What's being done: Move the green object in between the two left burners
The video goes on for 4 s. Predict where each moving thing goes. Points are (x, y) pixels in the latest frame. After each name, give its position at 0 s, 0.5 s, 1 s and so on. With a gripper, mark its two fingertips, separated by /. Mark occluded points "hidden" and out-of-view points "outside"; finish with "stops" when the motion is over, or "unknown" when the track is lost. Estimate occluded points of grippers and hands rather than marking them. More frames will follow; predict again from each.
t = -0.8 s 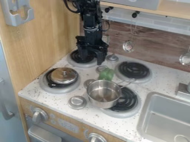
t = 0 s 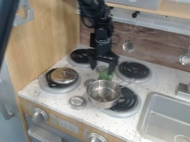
green bell pepper: (106, 75) (105, 75) (104, 75) (104, 76) (99, 62) (93, 48) (84, 51) (82, 62) (89, 67)
black robot gripper: (93, 69)/(109, 74) (95, 72)/(112, 77) (96, 74)/(112, 79) (96, 75)/(111, 80) (92, 61)/(106, 66) (87, 47)/(100, 52) (78, 52)/(91, 56) (75, 60)/(88, 65) (73, 58)/(90, 60)

